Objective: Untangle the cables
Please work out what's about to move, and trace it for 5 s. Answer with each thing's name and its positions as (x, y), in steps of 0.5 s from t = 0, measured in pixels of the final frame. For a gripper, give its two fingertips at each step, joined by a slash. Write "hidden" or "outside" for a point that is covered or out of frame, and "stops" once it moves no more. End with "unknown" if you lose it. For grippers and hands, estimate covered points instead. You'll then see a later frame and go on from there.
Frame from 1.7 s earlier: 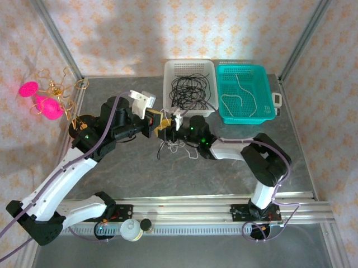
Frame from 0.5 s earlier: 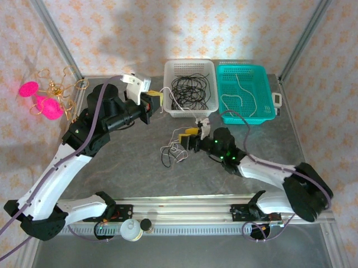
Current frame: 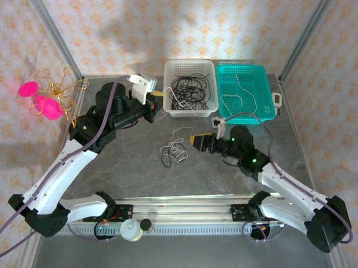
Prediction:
white cable: (178, 102) (178, 107) (178, 109) (178, 109) (180, 107) (185, 101) (190, 95) (191, 102) (192, 108) (196, 107) (215, 94)
robot's left gripper: (164, 95)/(164, 95) (165, 99)/(165, 99) (167, 100)/(167, 100) (167, 100)/(167, 100) (166, 99)/(166, 99) (161, 100)/(161, 100) (153, 102)/(153, 102) (151, 109)/(151, 109) (155, 117)/(155, 117) (153, 121)/(153, 121) (156, 119)/(164, 130)
robot's right gripper: (191, 138)/(198, 137) (193, 124)/(198, 131) (189, 123)/(193, 131) (186, 126)/(189, 130) (188, 130)/(188, 130) (203, 117)/(203, 117) (222, 97)/(223, 97) (231, 97)/(231, 97) (235, 103)/(235, 103) (232, 97)/(233, 97) (237, 70)/(238, 69)

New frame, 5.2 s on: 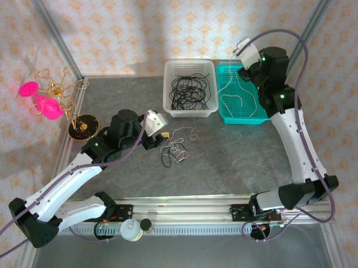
white cable: (226, 86) (229, 79) (246, 81) (245, 94) (242, 103) stops
robot's left gripper: (158, 119)/(167, 132) (157, 124)/(168, 138) (156, 128)/(167, 140) (158, 127)/(170, 138) (157, 129)/(170, 138) (153, 134)/(167, 139) (155, 142)/(166, 145) (154, 144)/(166, 147) (154, 143)/(165, 146) (159, 126)/(171, 131) (178, 113)/(185, 118)
robot's right gripper: (247, 55)/(247, 54) (264, 48)/(264, 48) (267, 67)/(267, 67) (250, 87)/(257, 87) (246, 87)/(260, 89) (214, 113)/(226, 114) (196, 139)/(205, 139) (194, 134)/(198, 134) (196, 134)/(196, 134) (196, 114)/(196, 114) (190, 113)/(190, 113)

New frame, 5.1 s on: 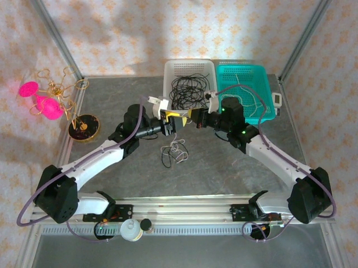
white cable: (176, 136) (176, 136) (176, 136) (176, 136) (176, 136) (175, 137) (173, 137) (170, 123) (169, 121) (172, 129) (175, 135)
white cable: (176, 154) (176, 154) (176, 154) (176, 154) (176, 154) (176, 154) (176, 154) (177, 157) (172, 153) (169, 145) (171, 144)
black cable: (172, 154) (172, 154) (172, 154) (172, 154) (172, 154) (172, 154) (172, 154) (172, 158) (167, 152) (164, 145) (166, 145)
robot's left gripper: (179, 115)/(186, 118) (182, 113)/(186, 113) (184, 116)/(186, 116) (185, 115)/(185, 115) (178, 117)/(178, 117) (166, 129)/(166, 129) (164, 123)/(164, 123) (159, 90)/(159, 90) (156, 72)/(156, 72) (142, 47)/(142, 47) (150, 101)/(163, 108)
robot's right gripper: (189, 111)/(189, 111) (188, 110)/(188, 110) (188, 110)/(188, 110) (188, 109)/(188, 109) (187, 111)/(187, 111) (185, 127)/(186, 120) (186, 133)/(188, 124) (175, 139)/(178, 131) (159, 130)/(160, 127) (167, 140)/(167, 140) (167, 130)/(167, 130)

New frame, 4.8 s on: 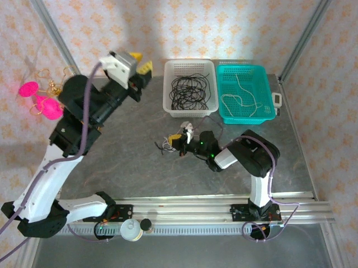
white cable: (175, 137) (175, 134) (176, 132) (177, 132) (174, 129) (177, 126) (183, 119) (185, 93) (186, 90) (186, 91) (185, 93)
white cable: (169, 145) (173, 143) (177, 142) (179, 142) (177, 141) (175, 142) (174, 151) stops
black cable: (164, 148) (169, 142) (173, 141) (175, 147) (174, 150) (172, 152) (165, 154) stops
robot's left gripper: (141, 55)/(149, 61) (149, 123)/(163, 129) (165, 129)/(175, 138) (173, 136)/(173, 136) (163, 142)/(163, 142) (162, 144)/(162, 144) (157, 149)/(157, 149) (159, 148)/(168, 153) (156, 138)/(169, 147) (156, 124)/(169, 134) (155, 112)/(167, 115)
robot's right gripper: (169, 139)/(169, 139) (167, 126)/(167, 126) (169, 123)/(169, 123) (170, 118)/(170, 118) (175, 109)/(176, 109) (184, 99)/(186, 99) (190, 100)/(191, 100) (189, 83)/(190, 83) (186, 82)/(186, 82) (185, 78)/(186, 78) (183, 82)/(184, 82)

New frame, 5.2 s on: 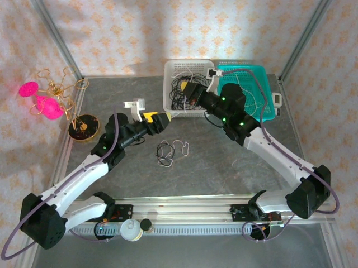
white cable: (184, 93) (182, 93) (182, 93) (183, 94) (183, 94) (195, 95) (213, 87) (244, 80) (246, 87) (247, 95) (246, 101)
robot's left gripper: (158, 113)/(169, 113) (164, 115)/(170, 114) (165, 114)/(169, 113) (163, 116)/(170, 115) (166, 116)/(166, 116) (168, 130)/(168, 130) (175, 134)/(175, 134) (172, 134)/(178, 138) (173, 132)/(180, 134) (166, 133)/(176, 133) (162, 136)/(173, 136)
robot's right gripper: (183, 84)/(183, 84) (181, 84)/(181, 84) (181, 84)/(181, 84) (181, 83)/(181, 83) (182, 83)/(182, 83) (203, 73)/(203, 73) (218, 76)/(218, 76) (246, 66)/(246, 67) (242, 75)/(243, 75) (241, 86)/(249, 89) (218, 100)/(227, 102)

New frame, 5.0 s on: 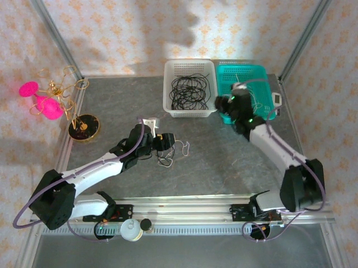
white cable: (173, 152) (173, 152) (173, 152) (175, 149) (177, 145) (180, 141) (171, 135) (162, 129) (168, 130) (169, 121) (169, 114)
robot's left gripper: (162, 136)/(173, 136) (157, 139)/(168, 140) (158, 140)/(167, 141) (167, 129)/(179, 135) (178, 130)/(188, 140) (185, 127)/(185, 127) (176, 118)/(176, 118) (161, 116)/(161, 116) (170, 115)/(170, 115) (173, 105)/(173, 105) (168, 91)/(168, 91)
robot's right gripper: (220, 99)/(229, 101) (187, 141)/(193, 144) (184, 142)/(184, 142) (191, 123)/(192, 123) (188, 122)/(189, 122) (195, 116)/(195, 116) (202, 127)/(202, 127) (206, 144)/(206, 144) (193, 149)/(196, 141) (173, 147)/(173, 138) (177, 150)/(179, 139)

